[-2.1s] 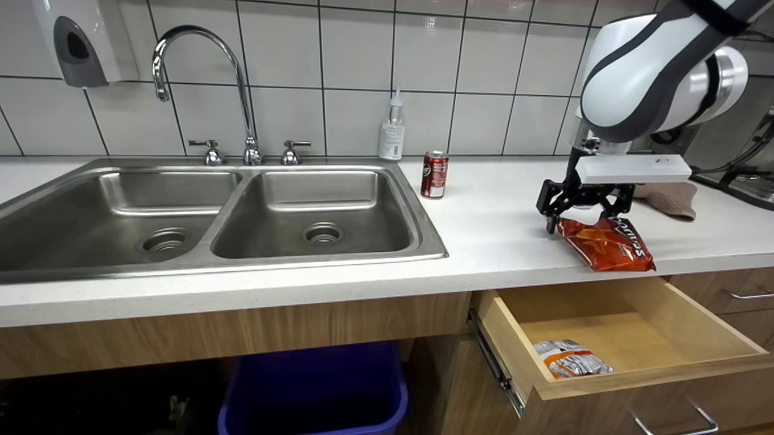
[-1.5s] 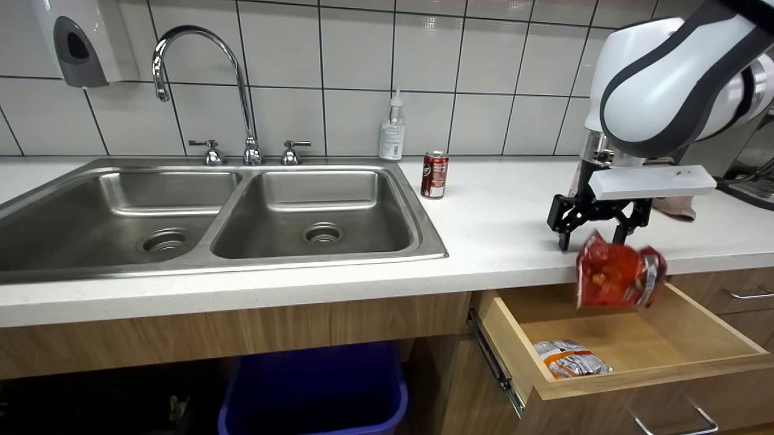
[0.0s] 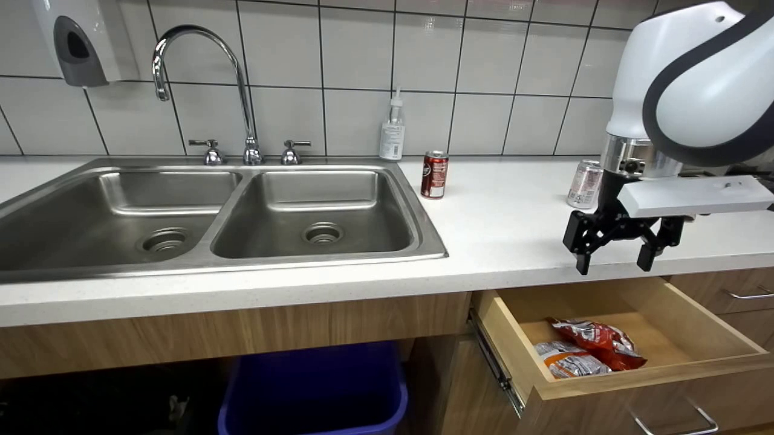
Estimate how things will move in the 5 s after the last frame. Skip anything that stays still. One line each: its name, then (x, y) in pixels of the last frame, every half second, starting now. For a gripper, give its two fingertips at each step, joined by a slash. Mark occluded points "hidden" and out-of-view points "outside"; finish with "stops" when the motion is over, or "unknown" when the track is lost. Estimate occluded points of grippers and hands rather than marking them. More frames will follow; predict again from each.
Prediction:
gripper: (639, 266)/(584, 272) (650, 284)/(593, 293) (666, 306)/(607, 318) (674, 328)/(612, 339) (693, 347)/(633, 360) (718, 367)/(660, 386) (733, 383)/(674, 403) (740, 387)/(684, 412) (739, 390)/(685, 416) (722, 380)/(666, 403) (716, 374)/(660, 396)

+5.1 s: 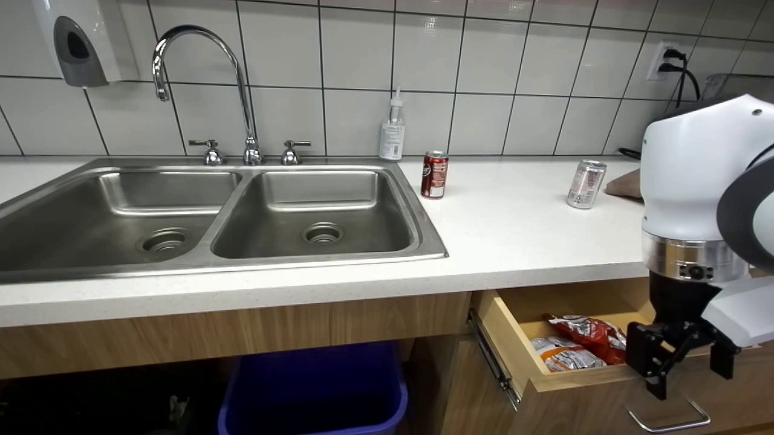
red chip bag: (593, 340) (585, 332) (578, 324) (572, 318) (567, 312) (562, 306) (556, 301) (551, 295) (547, 291) hidden hidden
wooden drawer: (614, 346) (606, 338) (597, 330) (592, 324) (586, 319) (581, 313) (576, 308) (572, 303) (567, 298) (564, 294) (562, 292)
silver and orange snack bag: (565, 359) (558, 350) (551, 341) (546, 335) (542, 329) (537, 323) hidden hidden hidden hidden hidden
gripper: (715, 373)/(658, 394) (702, 355)/(648, 378) (689, 342)/(637, 365) (676, 330)/(628, 354) (671, 328)/(623, 351) (668, 326)/(617, 346) (661, 322)/(609, 340) (650, 313)/(600, 331) (640, 305)/(592, 322) (633, 300)/(585, 315) (629, 296)/(580, 310)

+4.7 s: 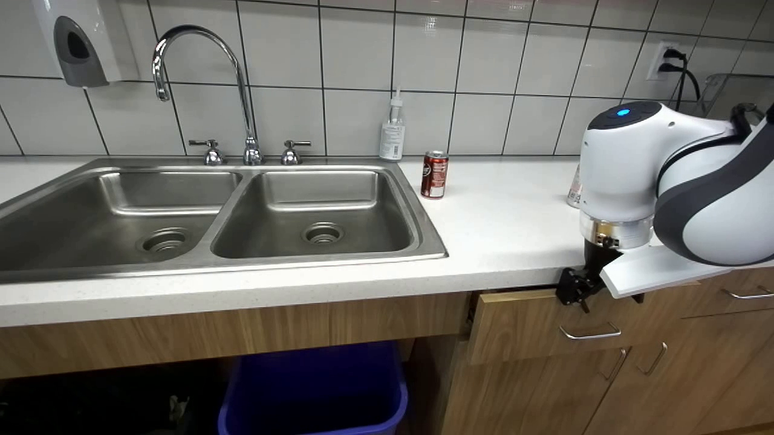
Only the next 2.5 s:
gripper: (632, 299)/(584, 314) (626, 294)/(579, 308) (625, 293)/(577, 307) (623, 294)/(575, 307) (623, 283)/(575, 297) (623, 260)/(573, 273)

